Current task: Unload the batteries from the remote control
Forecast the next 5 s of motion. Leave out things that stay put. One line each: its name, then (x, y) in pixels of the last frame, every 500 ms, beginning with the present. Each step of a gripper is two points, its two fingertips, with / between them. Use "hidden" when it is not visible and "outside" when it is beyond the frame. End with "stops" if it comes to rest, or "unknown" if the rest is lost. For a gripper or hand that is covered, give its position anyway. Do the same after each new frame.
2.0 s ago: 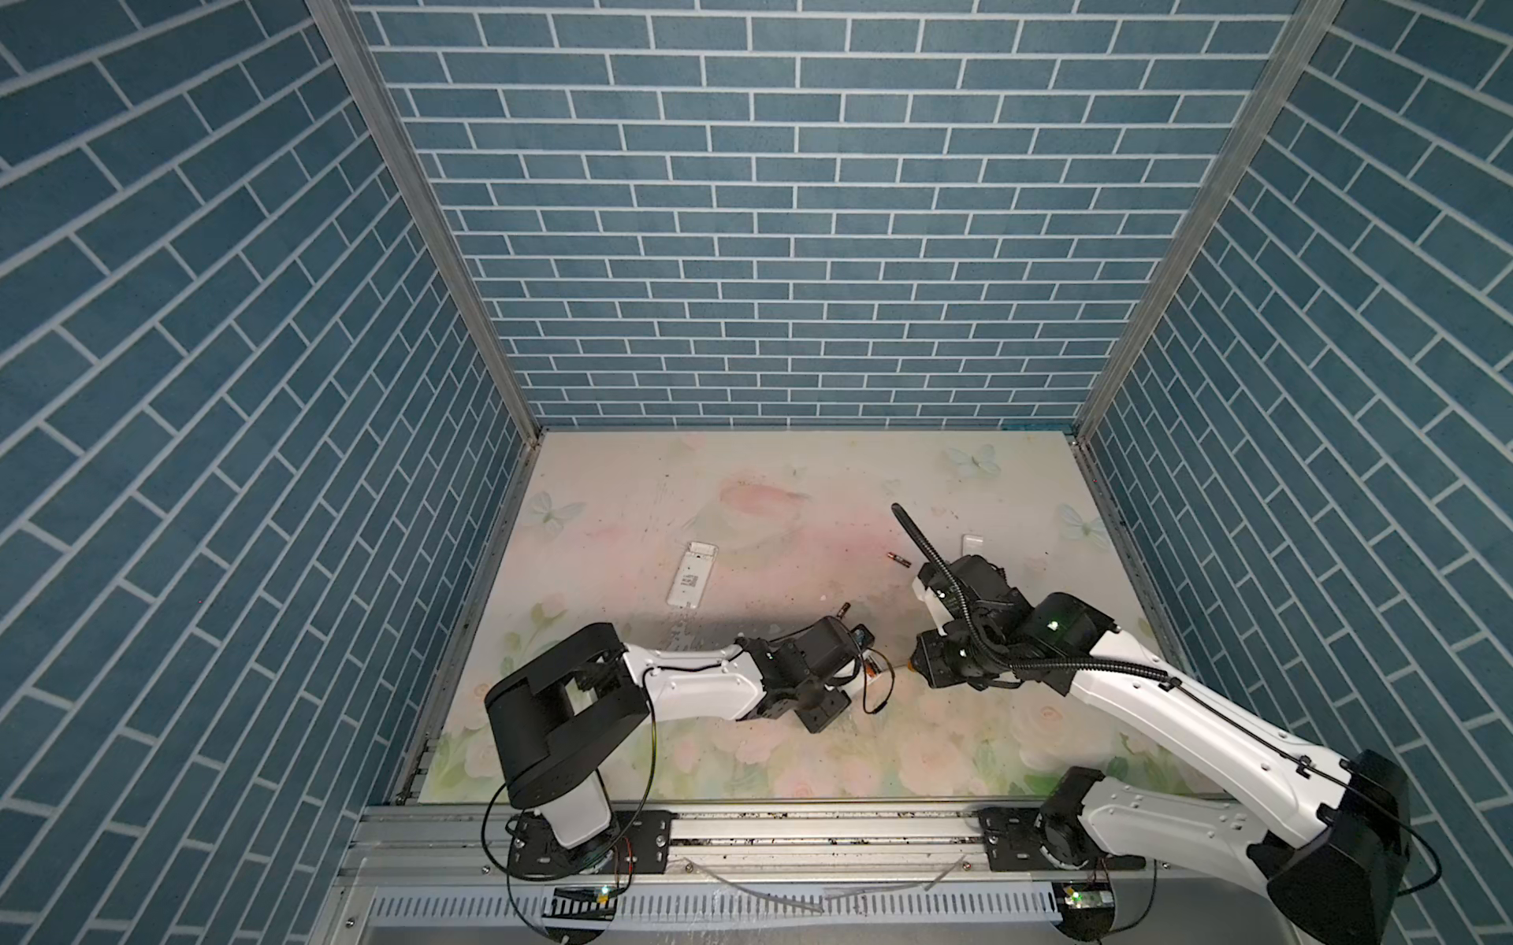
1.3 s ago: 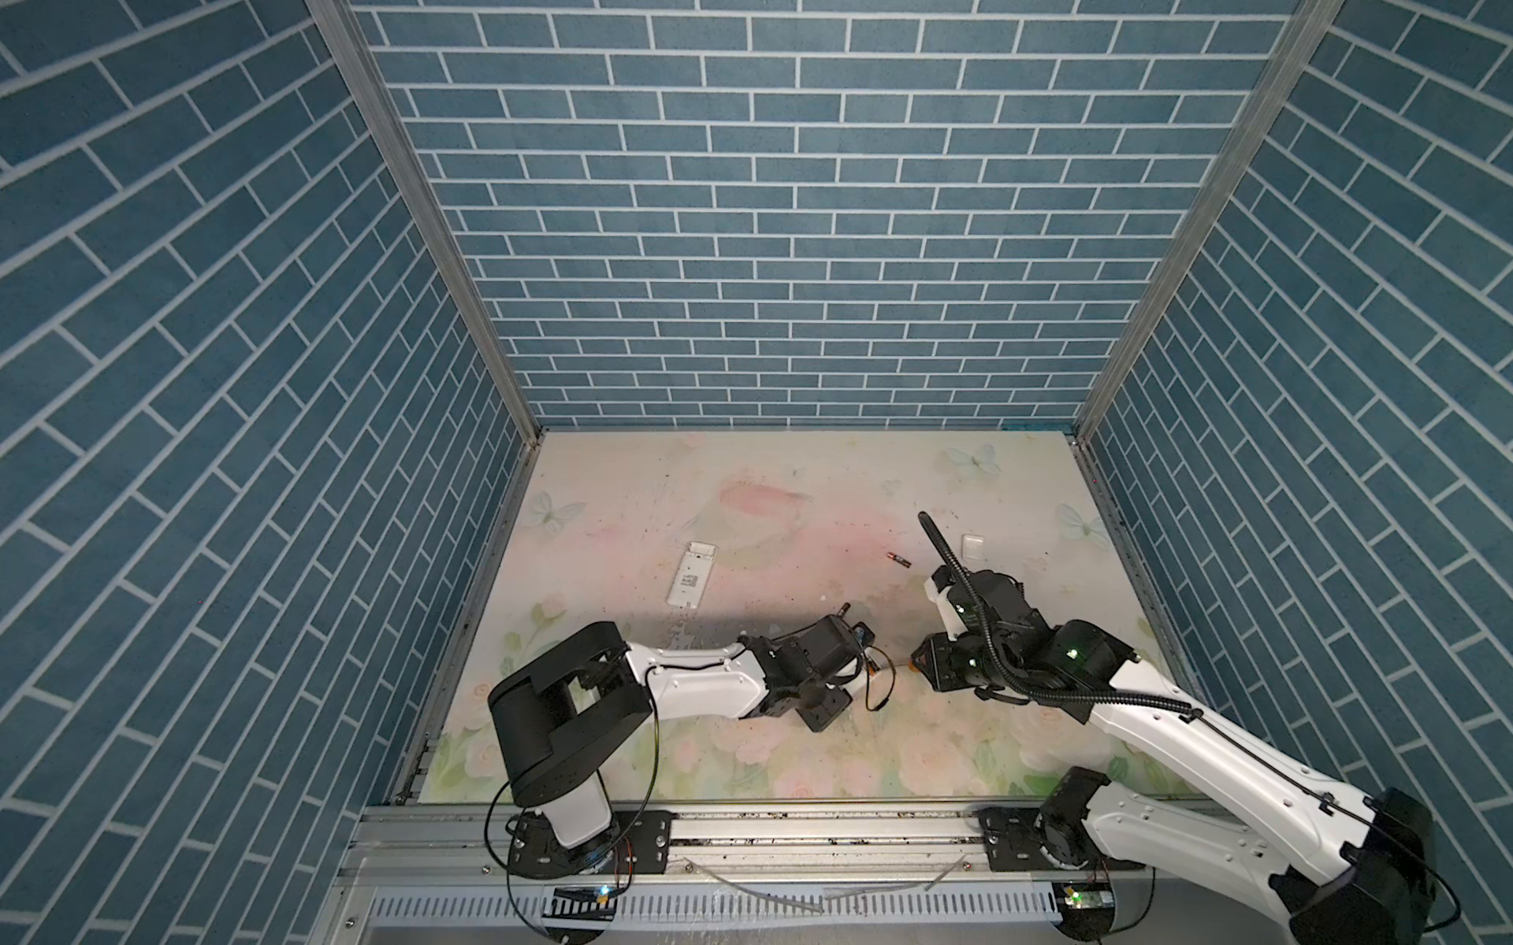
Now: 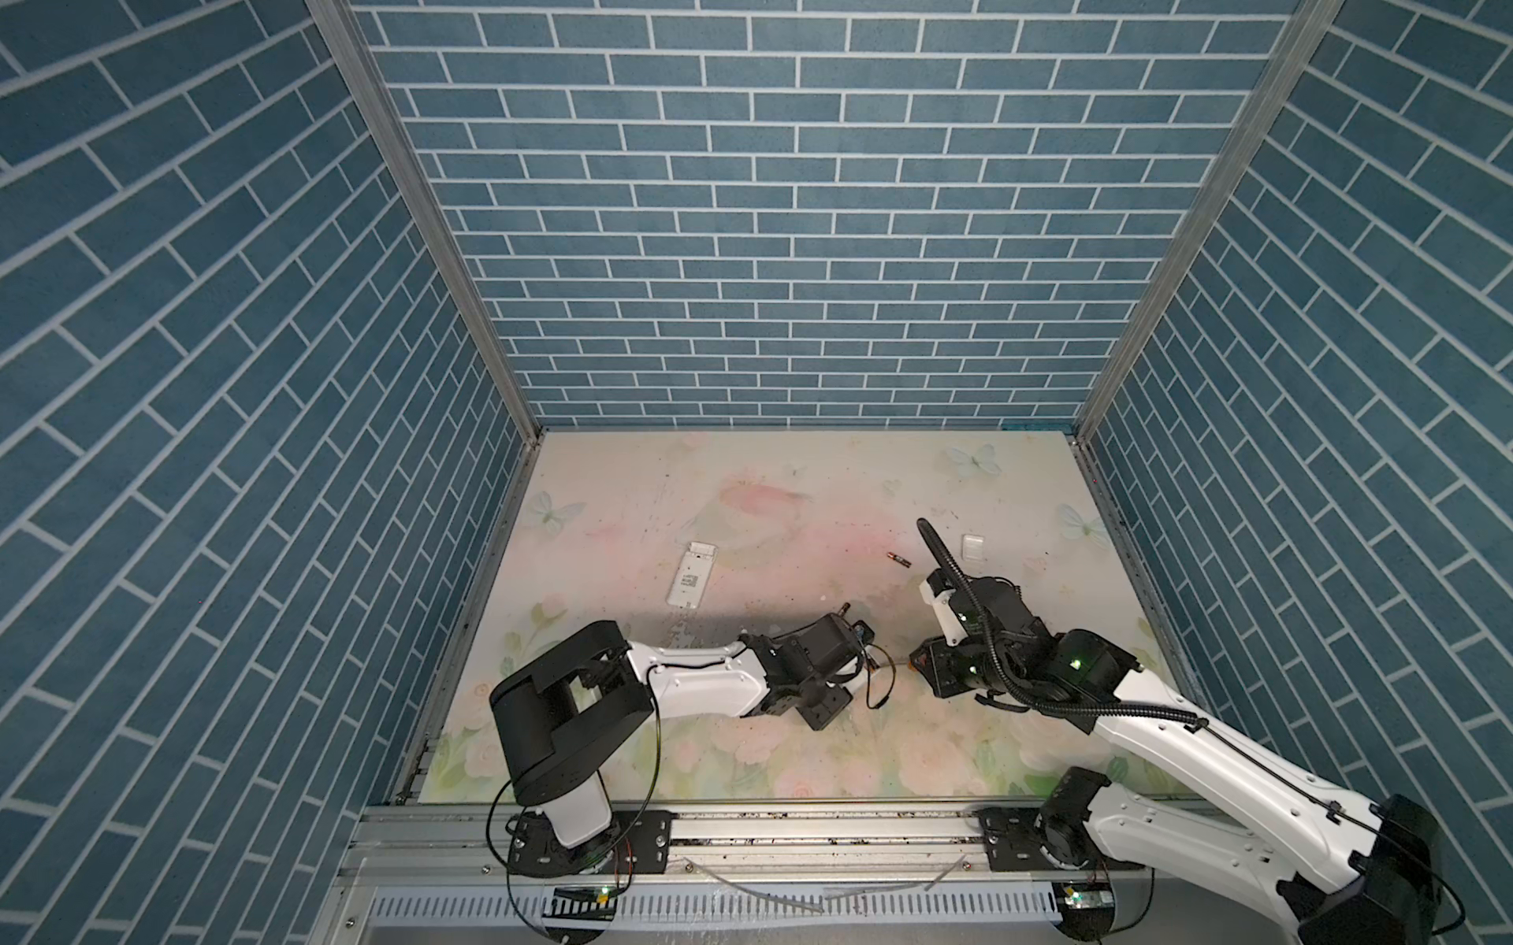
orange-handled screwdriver: (915, 661) (912, 659) (911, 640) (933, 604) (946, 606) (951, 612) (946, 611) (939, 612) (933, 619) stops
robot's left gripper: (819, 682)/(840, 709) (819, 682)/(840, 708) (827, 675)/(849, 700) (828, 675)/(847, 703) (828, 665)/(845, 695) (830, 654)/(847, 684) stops
robot's right gripper: (910, 659)/(923, 655) (909, 656)/(922, 652) (893, 640)/(905, 636) (926, 593)/(940, 591) (951, 591)/(965, 595) (965, 588)/(977, 600) (952, 593)/(961, 607) (944, 595)/(951, 609) (940, 605)/(948, 619) (934, 610)/(941, 624) (929, 608)/(935, 623)

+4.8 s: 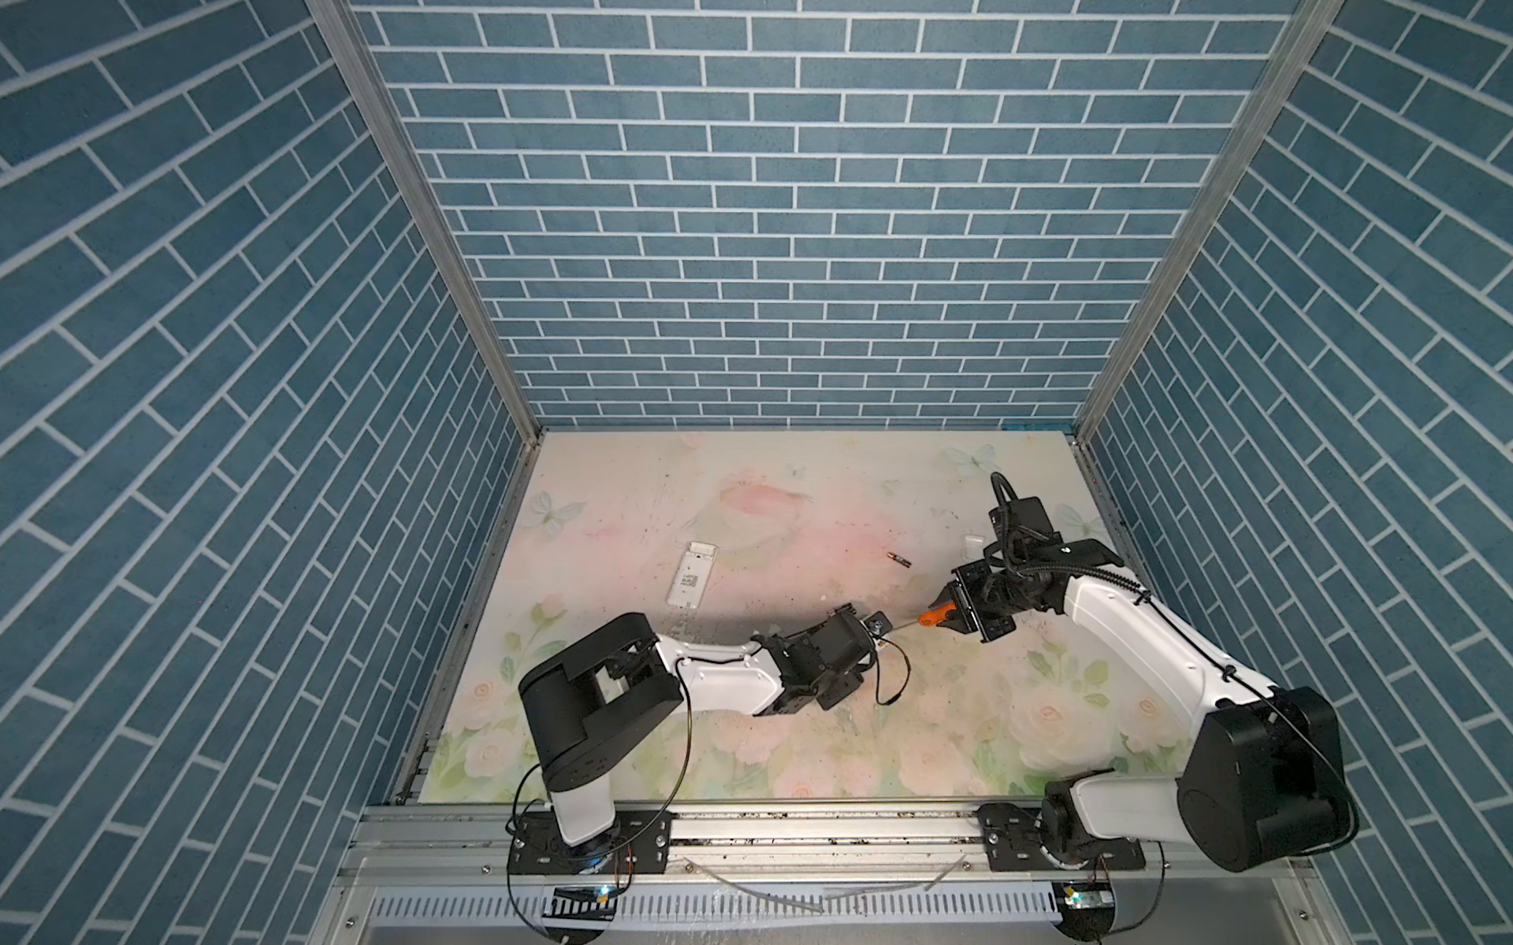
orange-handled screwdriver: (924, 619) (920, 617) (920, 610) (922, 601) (920, 598) (924, 602) (938, 610) (924, 596) (901, 587) (891, 595) (905, 619)
robot's left gripper: (831, 646)/(850, 674) (830, 646)/(850, 674) (828, 644)/(848, 671) (831, 642)/(850, 670) (837, 641)/(855, 668) (853, 644)/(862, 659) (840, 651)/(855, 673) (792, 665)/(812, 681) (784, 678)/(805, 688) (780, 692)/(802, 700) (782, 693)/(804, 701)
robot's right gripper: (931, 608)/(937, 623) (927, 606)/(932, 621) (924, 601)/(929, 615) (924, 594)/(931, 608) (922, 588)/(930, 601) (925, 593)/(935, 605) (945, 612)/(955, 625) (932, 567)/(944, 576) (911, 569)/(923, 573) (896, 580)/(909, 583) (901, 605)/(914, 608)

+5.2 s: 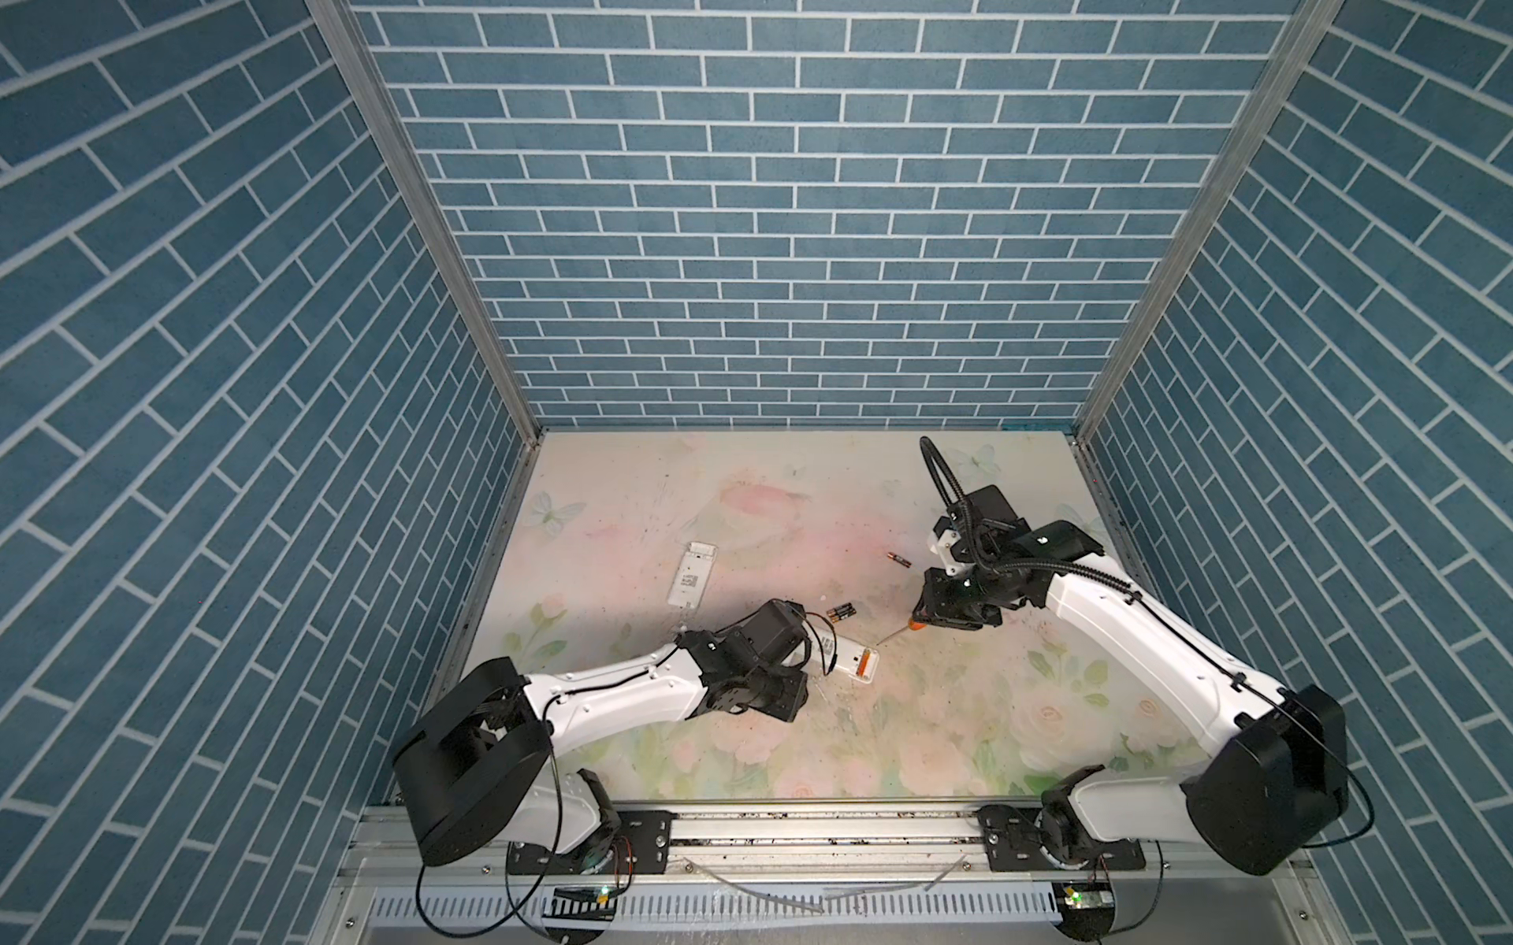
orange-handled screwdriver: (910, 628) (922, 648) (916, 657) (909, 666) (906, 671) (903, 670) (898, 670) (897, 671) (922, 640) (930, 577) (925, 557)
orange battery: (865, 664) (864, 664) (863, 664) (861, 664) (860, 662) (860, 660) (857, 668) (847, 686) stops
robot's left gripper: (784, 691)/(806, 700) (788, 633)/(812, 636) (797, 641)/(822, 645) (795, 640)/(821, 644) (800, 638)/(825, 642) (796, 640)/(821, 644) (797, 636)/(822, 640) (798, 631)/(823, 635) (785, 622)/(816, 627) (779, 568)/(813, 572) (752, 563)/(788, 564)
robot's right gripper: (916, 616)/(930, 618) (917, 653)/(931, 649) (919, 657)/(931, 652) (910, 672)/(921, 665) (912, 678)/(923, 670) (907, 680)/(919, 673) (906, 686)/(917, 679) (901, 681)/(912, 673) (922, 641)/(936, 637) (932, 561)/(946, 561) (917, 555)/(937, 557)

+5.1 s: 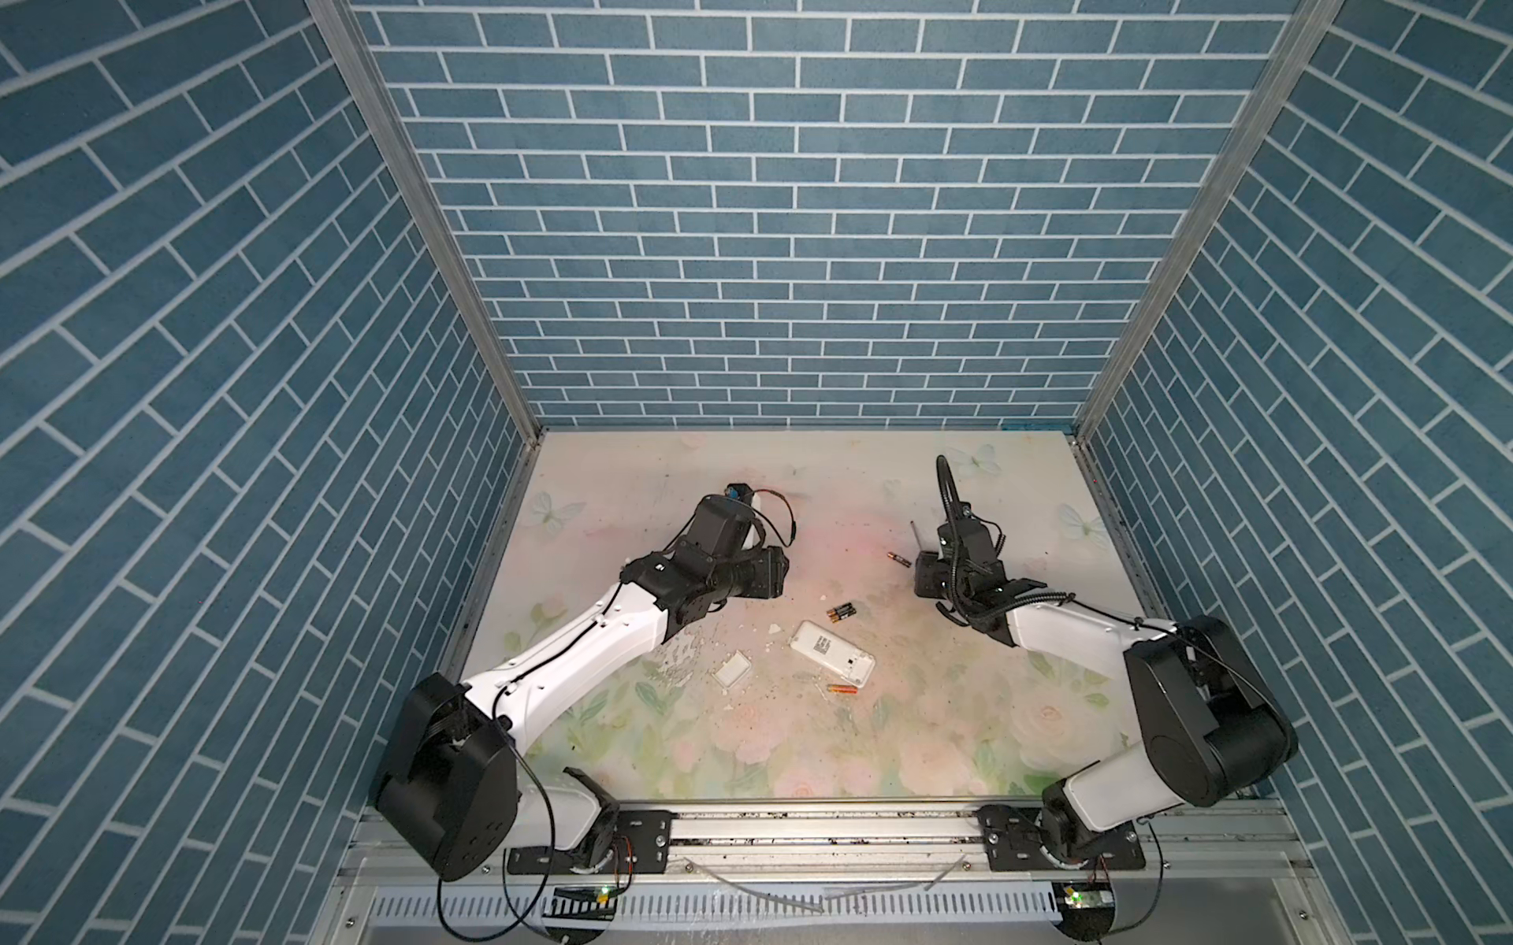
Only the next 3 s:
orange-handled screwdriver: (924, 555) (884, 560) (887, 540) (904, 523) (915, 515) stops
robot's left gripper: (750, 563)/(787, 564) (735, 569)/(773, 569) (696, 557)/(738, 554) (586, 554)/(650, 542) (577, 560)/(637, 555) (580, 566)/(638, 561) (599, 548)/(656, 551)
robot's right gripper: (918, 562)/(940, 564) (923, 564)/(950, 569) (940, 552)/(968, 558) (981, 523)/(1040, 536) (1014, 557)/(1076, 569) stops

